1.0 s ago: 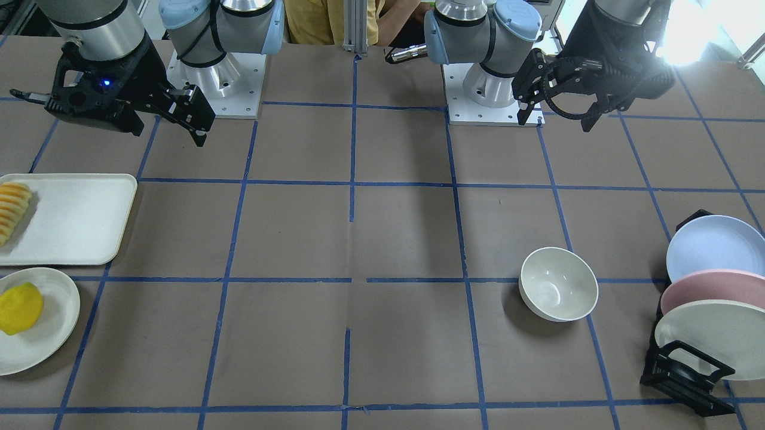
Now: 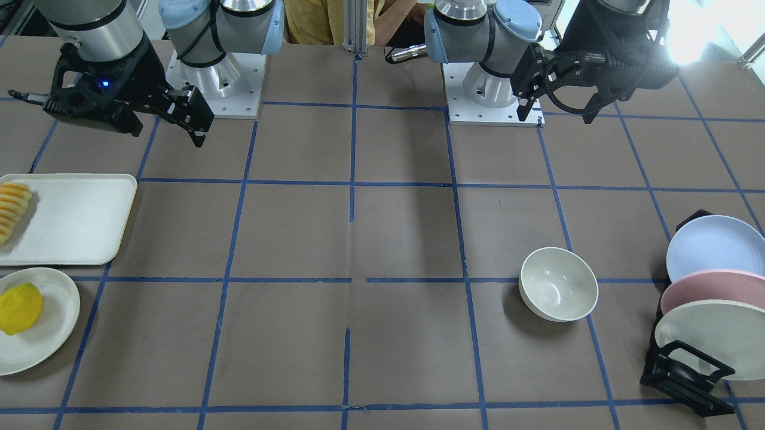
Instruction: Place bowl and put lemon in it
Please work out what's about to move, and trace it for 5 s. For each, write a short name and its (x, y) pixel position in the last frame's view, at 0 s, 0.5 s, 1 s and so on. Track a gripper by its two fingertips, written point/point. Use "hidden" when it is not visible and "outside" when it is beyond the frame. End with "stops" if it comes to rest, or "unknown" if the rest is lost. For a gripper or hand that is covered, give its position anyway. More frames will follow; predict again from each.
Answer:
white bowl: (558, 284) (558, 284) (558, 284) (558, 284) (558, 284) (558, 284) (555, 283) (538, 279) (498, 269) (442, 266) (378, 268)
yellow lemon: (19, 308) (19, 308) (19, 308) (19, 308) (19, 308) (19, 308) (19, 308) (18, 308) (16, 309) (32, 300) (56, 286)
robot's left gripper: (581, 121)/(522, 118) (580, 150)/(524, 149) (615, 236)/(566, 237) (615, 268)/(571, 269) (609, 277)/(567, 277) (606, 283)/(567, 280) (586, 286)/(571, 285) (581, 286)/(581, 286) (545, 278)/(545, 278) (449, 270)/(449, 270) (402, 270)/(402, 270)
robot's right gripper: (201, 142)/(144, 132) (198, 143)/(141, 133) (184, 157)/(128, 145) (99, 188)/(43, 175) (54, 237)/outside (39, 277)/outside (32, 298)/outside (45, 303)/outside (42, 306)/(5, 308) (26, 300)/outside (65, 280)/(28, 280)

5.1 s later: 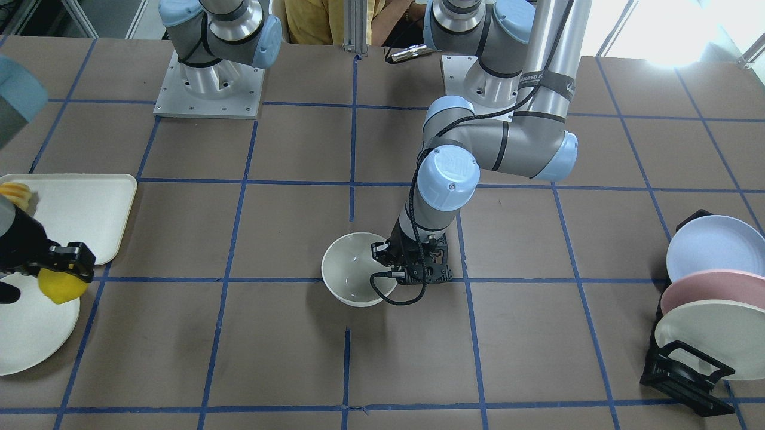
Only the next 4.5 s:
yellow lemon: (62, 282) (181, 269) (257, 270) (319, 273) (351, 276) (357, 276) stops
robot's left gripper: (396, 269)/(396, 269) (401, 276)/(386, 276) (468, 263)/(422, 260) (530, 204)/(476, 199) (541, 182)/(484, 177) (540, 181)/(484, 177) (549, 170)/(494, 169) (553, 164)/(498, 163) (550, 161)/(493, 159) (547, 156)/(489, 155)
robot's right gripper: (91, 275)/(54, 275) (205, 264)/(170, 263) (277, 260)/(244, 259) (338, 267)/(307, 265) (371, 272)/(342, 270) (372, 274)/(344, 271) (371, 276)/(343, 272) (373, 269)/(329, 264) (337, 239)/(287, 232) (239, 183)/(182, 173)

